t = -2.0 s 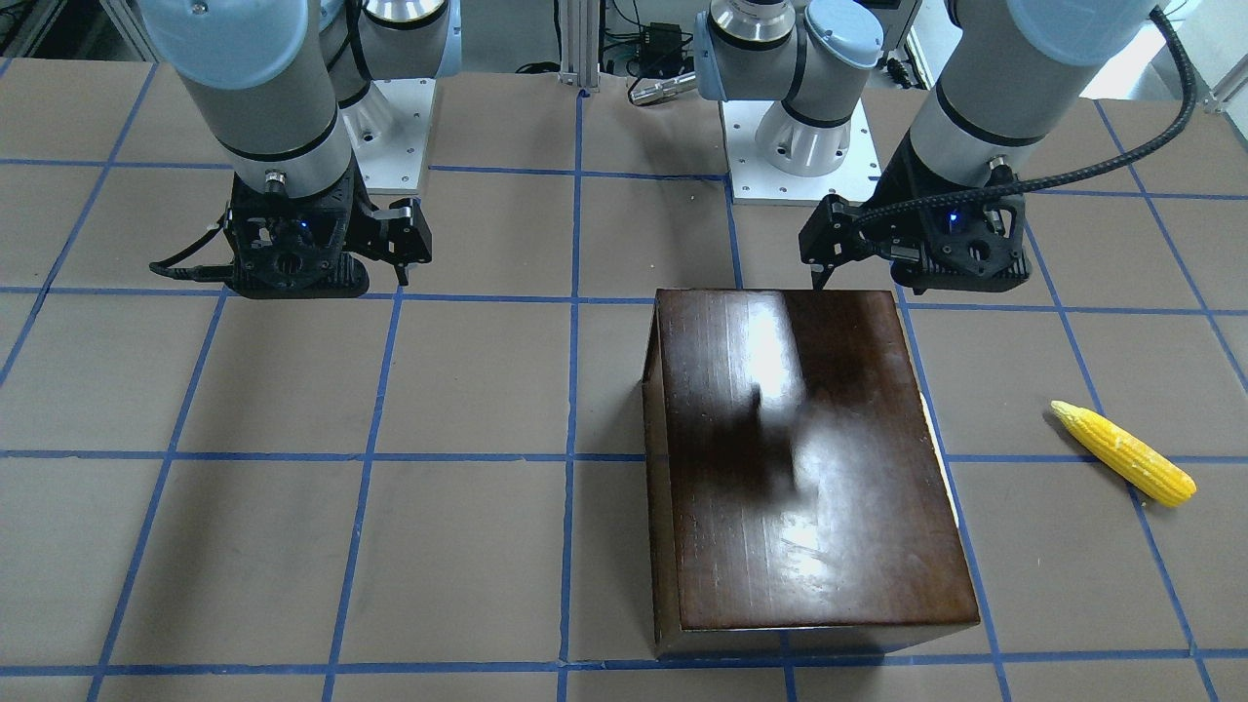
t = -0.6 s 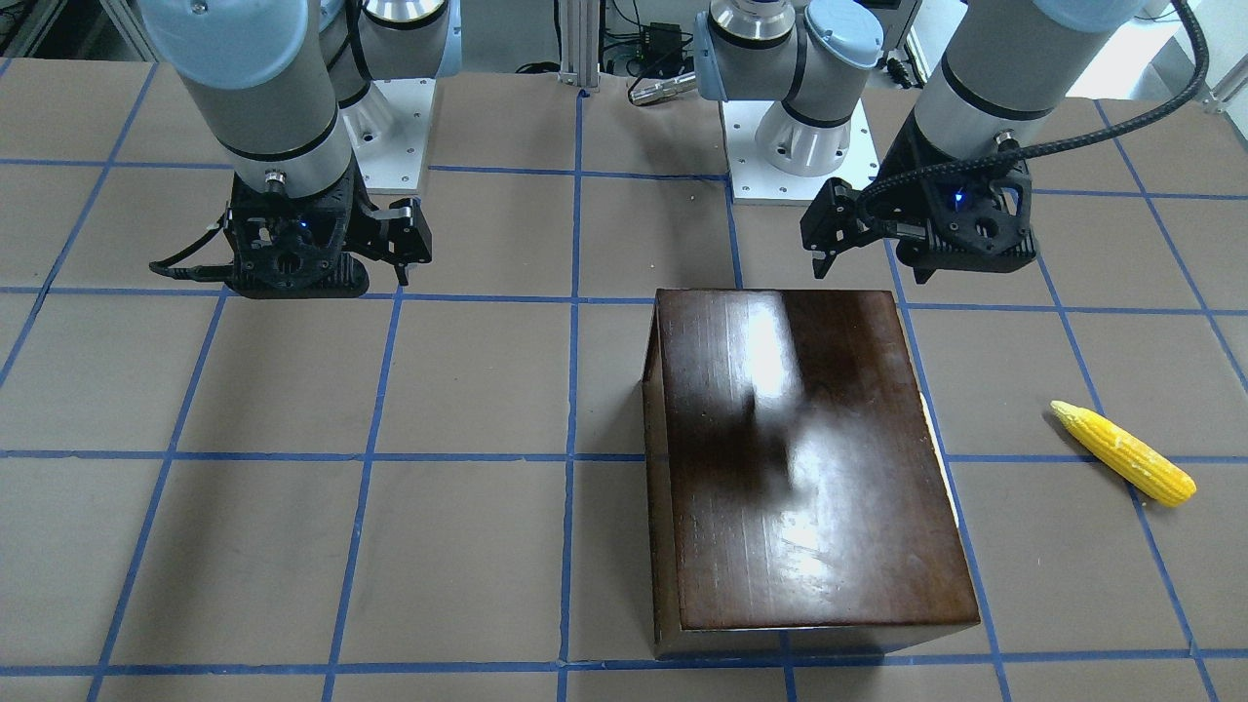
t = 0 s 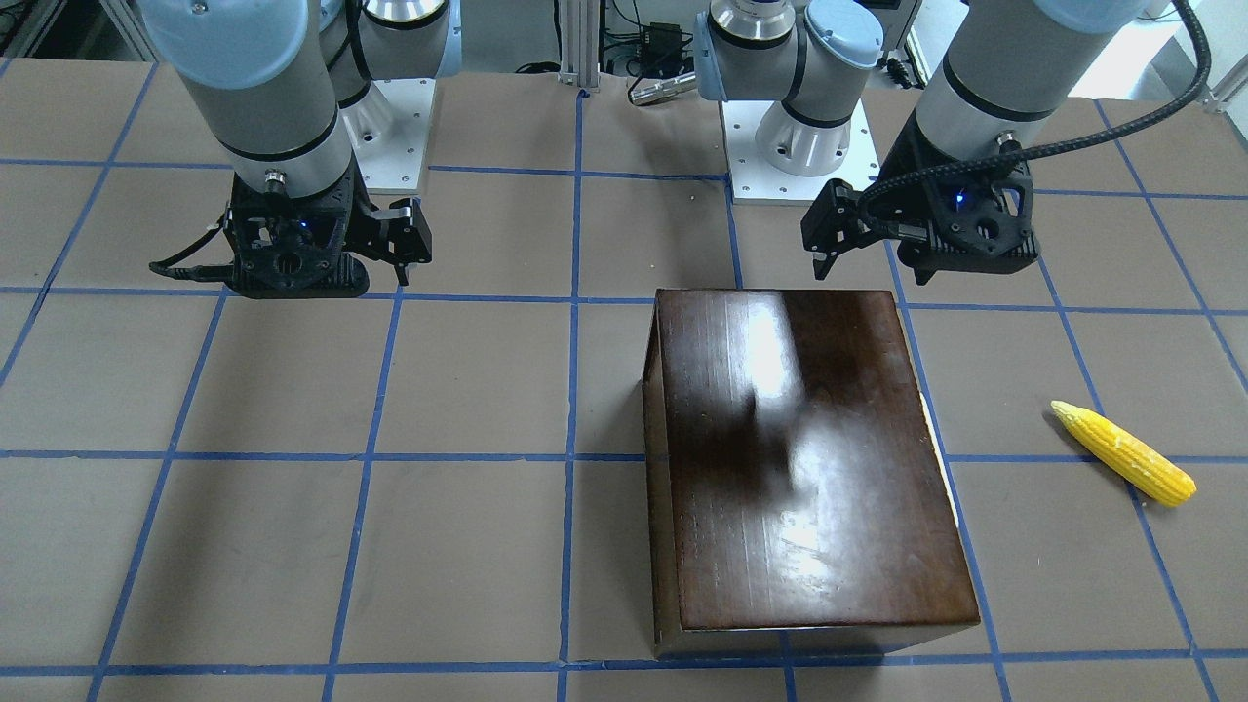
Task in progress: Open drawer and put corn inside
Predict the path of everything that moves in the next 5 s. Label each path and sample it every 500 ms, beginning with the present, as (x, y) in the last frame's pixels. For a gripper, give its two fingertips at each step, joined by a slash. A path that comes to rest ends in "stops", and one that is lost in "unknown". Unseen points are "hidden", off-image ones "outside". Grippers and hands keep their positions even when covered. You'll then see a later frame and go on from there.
robot's left gripper: (911, 279)/(819, 275) (915, 282)/(824, 278) (971, 286)/(881, 288) (1054, 310)/(967, 313) (1095, 388)/(1013, 384) (1094, 442)/(1017, 431) (1065, 462)/(998, 449) (1025, 469)/(965, 457) (1001, 478)/(945, 467) (984, 485)/(932, 474) (971, 483)/(920, 472)

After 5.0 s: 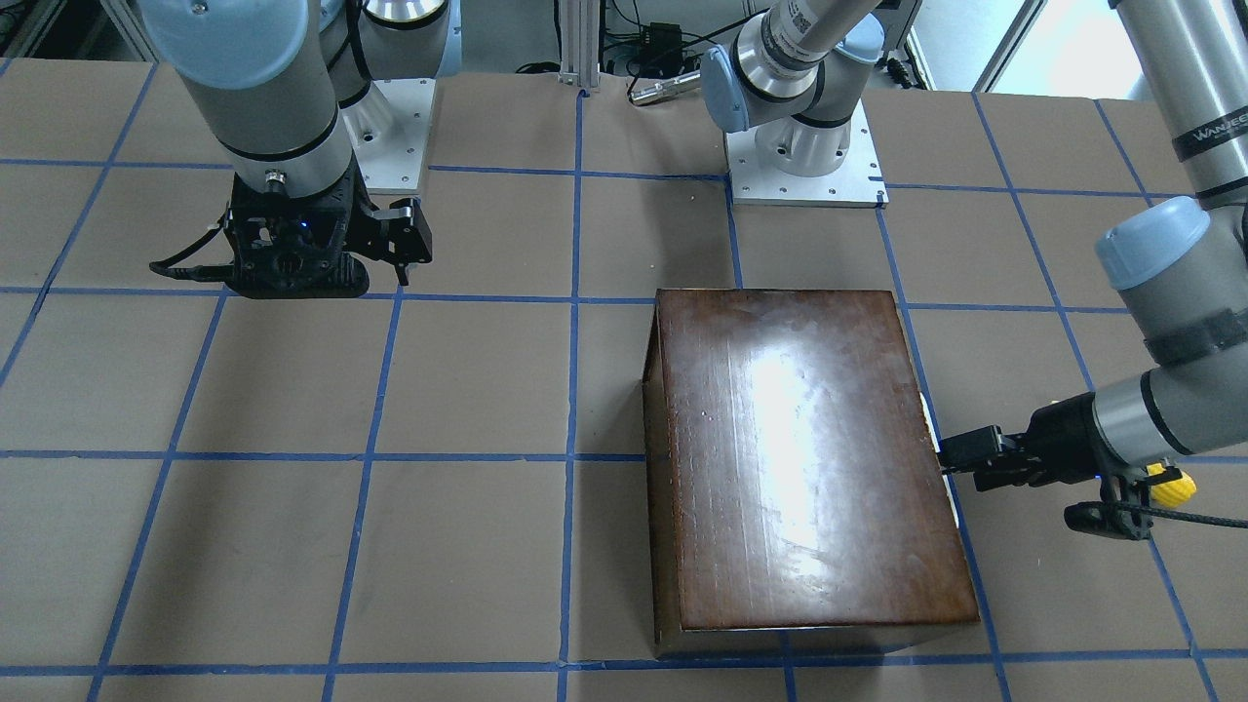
wooden drawer: hidden hidden hidden (847, 464) (862, 464) (877, 464) (895, 464) (924, 464) (936, 464) (948, 464) (960, 464)
robot's left gripper: (970, 483)/(919, 471) (964, 483)/(913, 472) (968, 484)/(917, 474) (980, 486)/(928, 474) (998, 489)/(946, 477) (1017, 490)/(964, 477) (1039, 491)/(985, 476) (1068, 494)/(1014, 480) (1084, 495)/(1029, 481) (1115, 489)/(1059, 478) (1165, 477)/(1107, 478)

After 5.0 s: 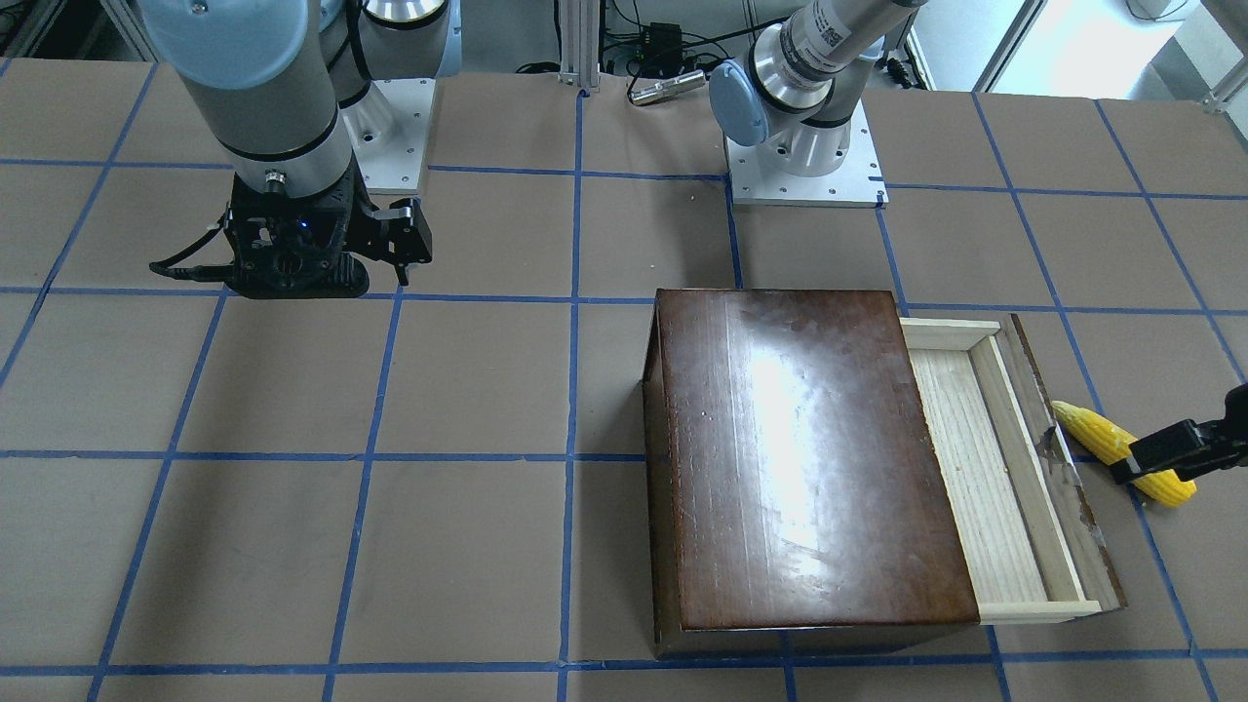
yellow corn cob: (1125, 452) (1125, 452) (1125, 452) (1125, 452) (1127, 452) (1143, 447) (1166, 436) (1198, 415) (1153, 424) (1080, 444) (1018, 461)
robot's left gripper: (1170, 475)/(1112, 477) (1191, 446)/(1143, 465) (1152, 424)/(1111, 448) (1149, 428)/(1111, 459) (1138, 439)/(1104, 468) (1134, 441)/(1116, 455) (1190, 433)/(1168, 446) (1237, 420)/(1215, 427) (1157, 422)/(1133, 423) (1050, 438)/(1026, 436) (1018, 459)/(996, 456)

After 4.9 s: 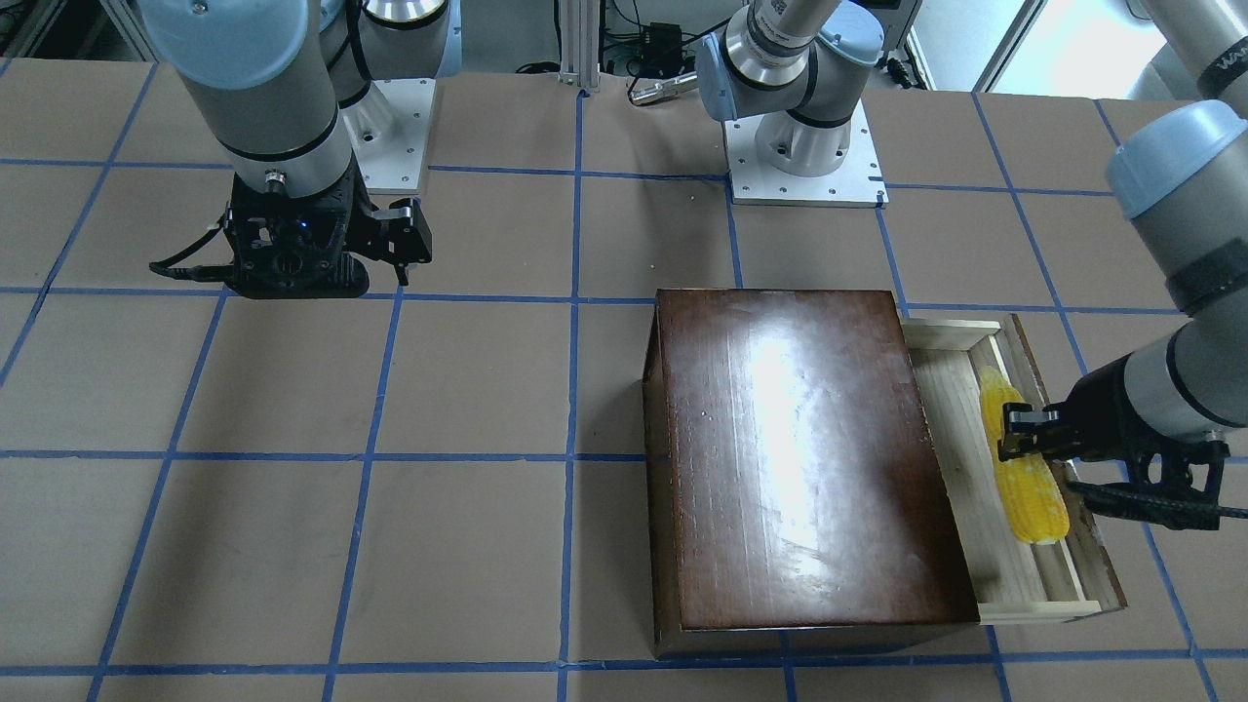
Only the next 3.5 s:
yellow corn cob: (1022, 460) (1004, 465) (987, 471) stops
robot's left gripper: (1022, 456)/(1000, 453) (999, 469)/(978, 466) (1015, 475)/(964, 467) (1046, 469)/(964, 456) (1047, 426)/(955, 417) (981, 385)/(883, 377) (925, 336)/(831, 331) (904, 300)/(814, 294)

